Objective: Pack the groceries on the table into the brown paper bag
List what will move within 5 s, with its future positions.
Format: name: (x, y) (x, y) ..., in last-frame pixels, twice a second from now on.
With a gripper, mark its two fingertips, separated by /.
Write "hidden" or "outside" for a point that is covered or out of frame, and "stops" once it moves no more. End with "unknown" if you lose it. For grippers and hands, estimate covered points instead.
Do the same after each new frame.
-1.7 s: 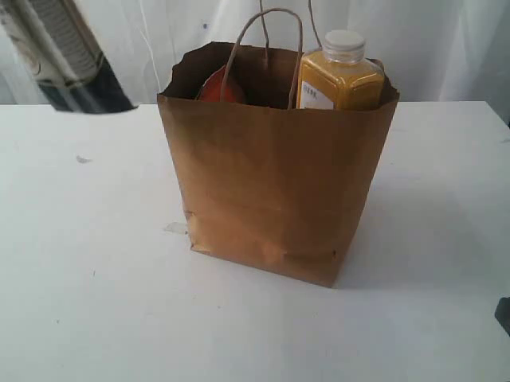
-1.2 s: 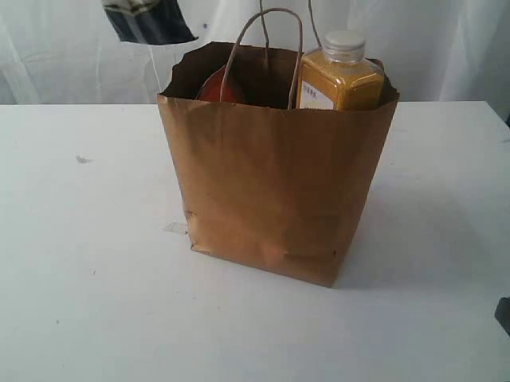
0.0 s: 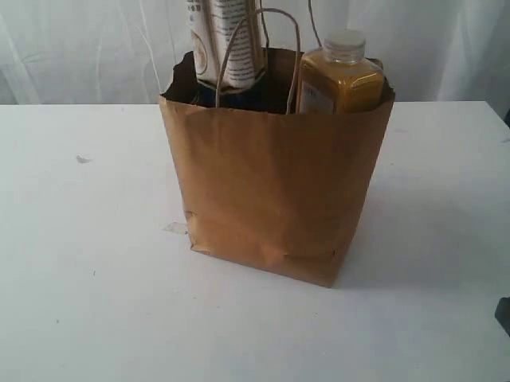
dark blue noodle packet with white label: (226, 28) (244, 66) (255, 102) (244, 123) (246, 135) (241, 126) (253, 148) (253, 146) (254, 148) (261, 161) (261, 161)
robot's left gripper: outside outside outside outside outside outside (280, 58)/(314, 56) (273, 41)/(309, 38) (252, 8)/outside outside outside

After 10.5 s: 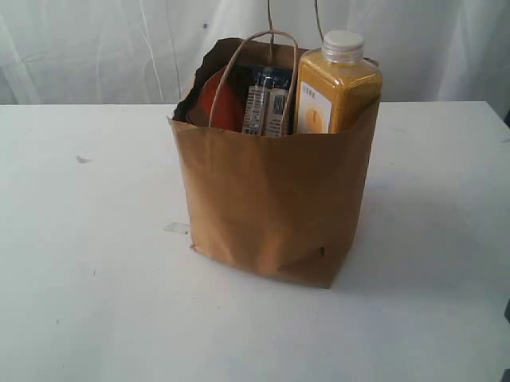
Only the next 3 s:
robot's right gripper: (508, 307)/(508, 307) outside outside stops

